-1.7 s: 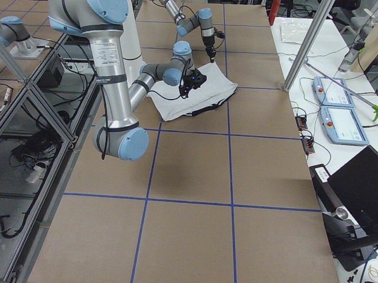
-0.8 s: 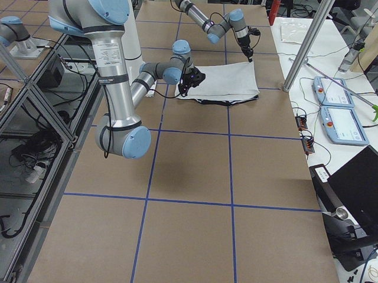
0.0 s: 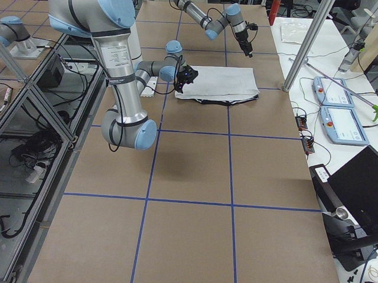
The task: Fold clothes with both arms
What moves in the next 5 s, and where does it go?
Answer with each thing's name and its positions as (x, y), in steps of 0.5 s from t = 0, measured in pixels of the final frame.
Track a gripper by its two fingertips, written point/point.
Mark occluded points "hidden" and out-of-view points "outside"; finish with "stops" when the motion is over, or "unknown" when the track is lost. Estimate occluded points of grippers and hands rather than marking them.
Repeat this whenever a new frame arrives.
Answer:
robot's left gripper: (247, 56)/(251, 57) (242, 55)/(246, 56) (241, 54)/(244, 55) (241, 53)/(244, 55) (241, 53)/(244, 54) (241, 53)/(244, 54) (241, 53)/(244, 54) (240, 53)/(244, 54) (220, 57)/(224, 57) (194, 64)/(198, 64) (183, 67)/(187, 68)
robot's right gripper: (192, 84)/(182, 93) (187, 83)/(177, 91) (188, 85)/(177, 91) (188, 87)/(176, 93) (187, 88)/(176, 94) (186, 89)/(176, 94) (184, 91)/(179, 93) (182, 90)/(182, 90) (183, 86)/(182, 87) stops

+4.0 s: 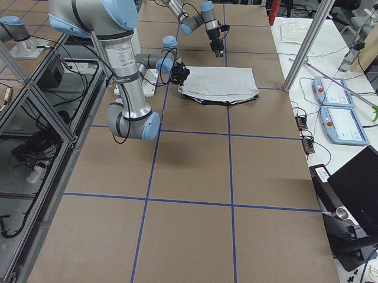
light grey garment with black trim: (217, 84) (217, 84) (217, 84) (216, 84) (214, 84) (212, 83) (209, 83) (204, 81) (210, 82) (215, 83) (221, 84)
robot's left gripper: (219, 57)/(223, 57) (194, 64)/(198, 64) (183, 67)/(187, 68) (180, 67)/(184, 69) (179, 68)/(182, 69) (177, 66)/(177, 66) (175, 63)/(175, 63) (174, 55)/(174, 55) (191, 53)/(191, 53) (211, 56)/(211, 56) (229, 61)/(230, 61)
robot's right gripper: (183, 86)/(182, 87) (182, 87)/(181, 87) (181, 87)/(180, 87) (181, 86)/(180, 87) (181, 86)/(180, 87) (180, 86)/(180, 86) (173, 82)/(172, 83) (174, 79)/(173, 80) (195, 75)/(194, 76) (214, 76)/(213, 77) (230, 80)/(229, 81)

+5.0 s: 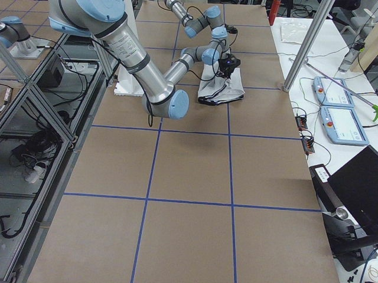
robot's left gripper: (229, 61)/(229, 61) (242, 55)/(247, 57) (243, 49)/(249, 52) (236, 41)/(236, 45) (232, 26)/(229, 30) (228, 9)/(224, 13) (228, 1)/(224, 5) outside/(224, 3) stops
robot's right gripper: (229, 80)/(228, 81) (248, 81)/(243, 87) (257, 87)/(250, 97) (256, 105)/(252, 117) (255, 130)/(256, 145) (242, 154)/(244, 171) (232, 162)/(233, 181) (230, 164)/(231, 183) (226, 171)/(227, 190) (223, 172)/(223, 191) (222, 171)/(222, 190)

